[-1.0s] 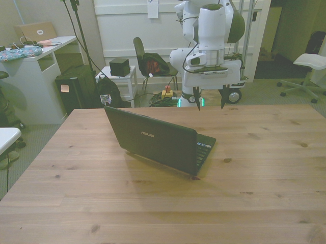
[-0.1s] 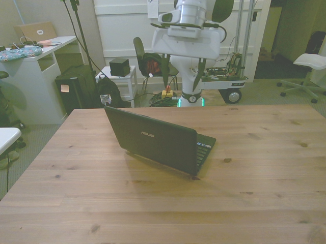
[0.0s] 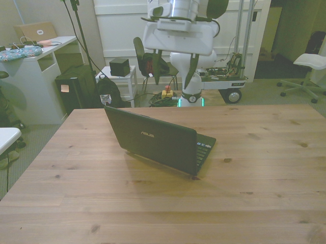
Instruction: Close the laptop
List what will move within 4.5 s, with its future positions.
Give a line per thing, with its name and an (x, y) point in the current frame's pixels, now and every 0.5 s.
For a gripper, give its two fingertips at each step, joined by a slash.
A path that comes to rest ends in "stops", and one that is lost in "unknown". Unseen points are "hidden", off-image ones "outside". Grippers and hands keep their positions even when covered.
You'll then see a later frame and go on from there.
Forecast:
black ASUS laptop: (161, 142) (161, 142) (161, 142) (161, 142) (161, 142) (161, 142) (161, 141) (166, 136) (169, 140) (170, 144)
gripper: (159, 82)/(185, 86) (119, 80)/(144, 82) (110, 119)/(133, 123) (121, 134)/(143, 139) (122, 135)/(141, 138) (128, 136)/(137, 138) (139, 132)/(140, 132) (166, 123)/(166, 123) (192, 124)/(192, 124) (196, 129)/(196, 129)

